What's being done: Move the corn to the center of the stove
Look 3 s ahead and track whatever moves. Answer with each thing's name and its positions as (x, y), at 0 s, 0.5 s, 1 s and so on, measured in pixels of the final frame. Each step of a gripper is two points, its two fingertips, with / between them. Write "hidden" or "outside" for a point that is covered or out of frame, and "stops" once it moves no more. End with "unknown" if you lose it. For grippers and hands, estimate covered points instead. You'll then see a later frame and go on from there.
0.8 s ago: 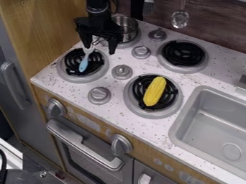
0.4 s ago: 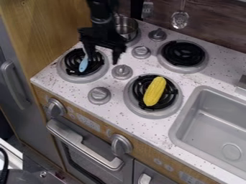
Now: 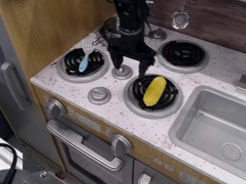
yellow corn cob: (155, 91) (155, 91) (153, 85) (150, 71) (147, 57) (142, 60) (139, 62)
black robot gripper: (117, 69)/(141, 77) (131, 88)/(155, 96) (139, 94)/(161, 102) (138, 80)/(157, 86) (137, 65)/(153, 71) (131, 66)/(147, 73) (128, 67)/(143, 74)

